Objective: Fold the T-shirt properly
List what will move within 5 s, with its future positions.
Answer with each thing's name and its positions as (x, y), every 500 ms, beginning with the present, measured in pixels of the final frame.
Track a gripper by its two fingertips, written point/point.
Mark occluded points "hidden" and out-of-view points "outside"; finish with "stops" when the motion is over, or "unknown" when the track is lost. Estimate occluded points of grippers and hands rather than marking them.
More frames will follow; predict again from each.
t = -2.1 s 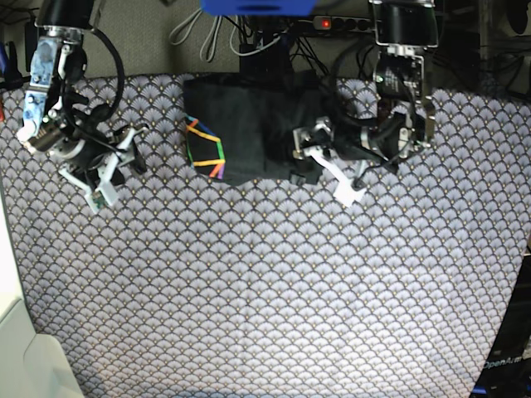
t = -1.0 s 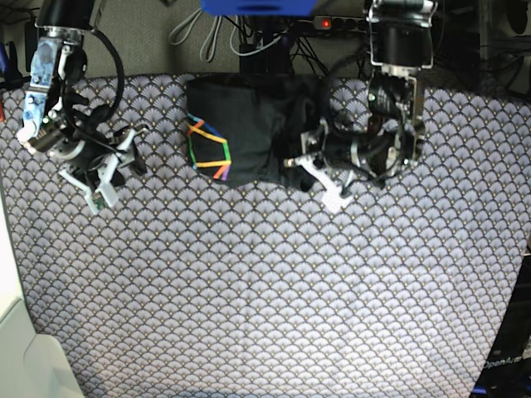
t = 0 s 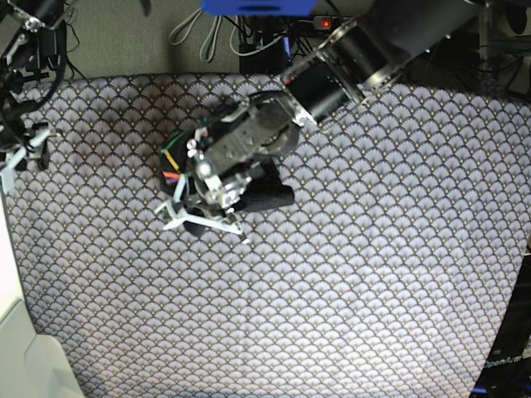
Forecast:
black T-shirt with colourful line print: (226, 166) (217, 172) (208, 179) (201, 184) (200, 186) (200, 187) (201, 191) (202, 196) (201, 189) stops
robot's left gripper: (219, 208)/(215, 201) (191, 210)/(188, 202) (185, 207)/(184, 200) (189, 259)/(169, 215) (194, 264)/(167, 223) (195, 259)/(172, 216) (205, 267)/(186, 225) (233, 301)/(191, 270) (270, 301)/(222, 276) (402, 251)/(352, 237) (456, 196)/(405, 177)
robot's right gripper: (47, 166)/(28, 167) (39, 151)/(21, 152) (40, 146)/(22, 147) (42, 146)/(23, 147) (45, 145)/(26, 145) (48, 144)/(30, 144) (48, 144)/(29, 144) (48, 144)/(29, 144) (48, 145)/(29, 146) (82, 181)/(63, 189) (178, 242)/(158, 257)

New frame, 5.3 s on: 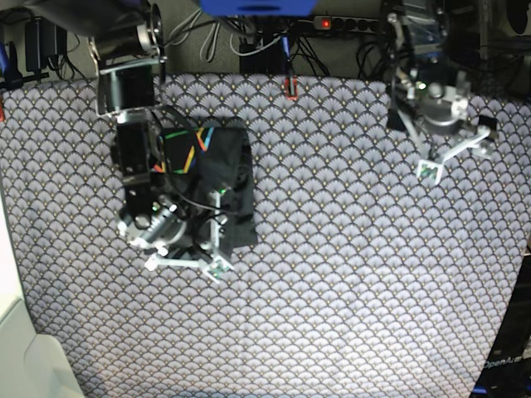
black T-shirt with colourful line print: (200, 188) (200, 188) (200, 188) (206, 191) (213, 195) (219, 198) stops
robot's left gripper: (471, 148)/(419, 135) (471, 126)/(457, 125) (471, 123)/(457, 121) (472, 132)/(458, 131) stops
robot's right gripper: (216, 230)/(199, 247) (229, 252)/(214, 268) (231, 242)/(216, 256) (224, 243)/(222, 246) (239, 255)/(236, 258) (254, 250)/(252, 253) (252, 247)/(250, 250) (257, 253)/(255, 256) (261, 249)/(252, 260) (266, 244)/(257, 255) (266, 245)/(262, 250)

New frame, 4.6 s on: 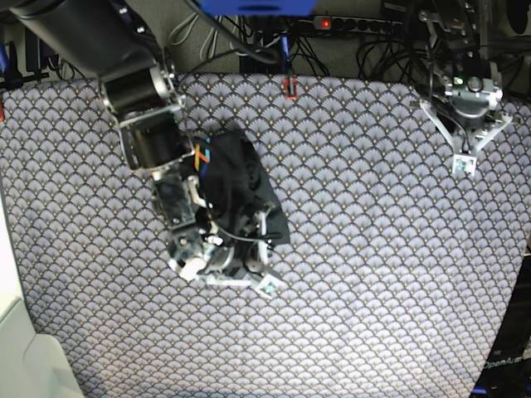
robot's right gripper: (267, 241)/(258, 252) (264, 246)/(262, 249) (268, 242)/(256, 257) (263, 242)/(255, 252) (258, 245)/(257, 246) (283, 244)/(282, 245) (293, 231)/(292, 232) (293, 250)/(292, 252) (289, 247)/(288, 248) (297, 239)/(281, 258) (258, 251)/(239, 273)

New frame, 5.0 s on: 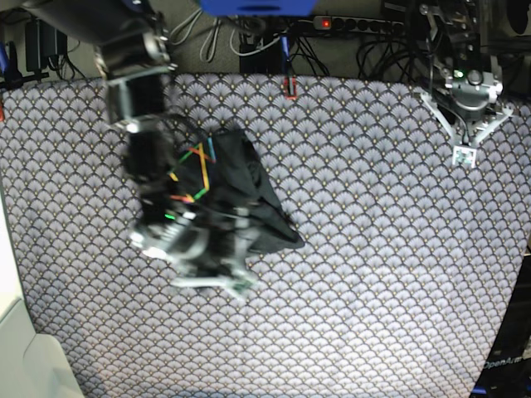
black T-shirt with colourful line print: (227, 201) (227, 201) (231, 198) (236, 195) (240, 192) (240, 192) (237, 192) (224, 188) stops
robot's left gripper: (471, 125)/(457, 123) (470, 145)/(457, 144) (471, 145)/(457, 144) (472, 144)/(459, 142) (472, 139)/(458, 137) (366, 185)/(360, 183) (316, 175)/(315, 175) (258, 157)/(257, 157) (332, 165)/(331, 164) (451, 139)/(450, 139) (458, 118)/(457, 117)
robot's right gripper: (258, 251)/(239, 273) (136, 221)/(127, 227) (164, 176)/(157, 180) (203, 143)/(196, 149) (186, 137)/(179, 143) (142, 151)/(134, 155) (139, 147)/(131, 151) (129, 156)/(121, 161) (172, 174)/(164, 179) (225, 162)/(217, 168) (212, 182)/(203, 189)

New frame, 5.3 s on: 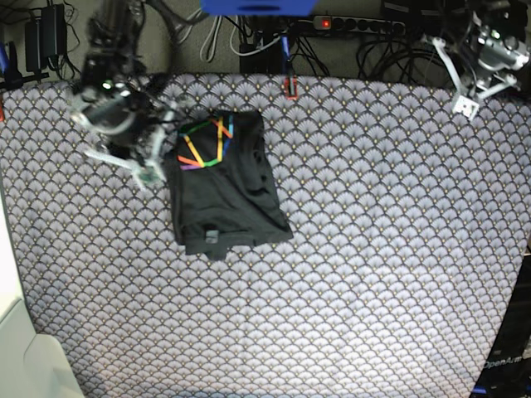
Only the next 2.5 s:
robot's left gripper: (457, 77)/(456, 76) (410, 43)/(409, 42) (371, 23)/(371, 22) (357, 11)/(356, 10) (357, 29)/(356, 28) (375, 29)/(374, 29)
robot's right gripper: (159, 149)/(150, 154) (69, 94)/(68, 94) (83, 36)/(82, 36) (122, 19)/(121, 19) (152, 26)/(152, 26) (138, 15)/(137, 14)

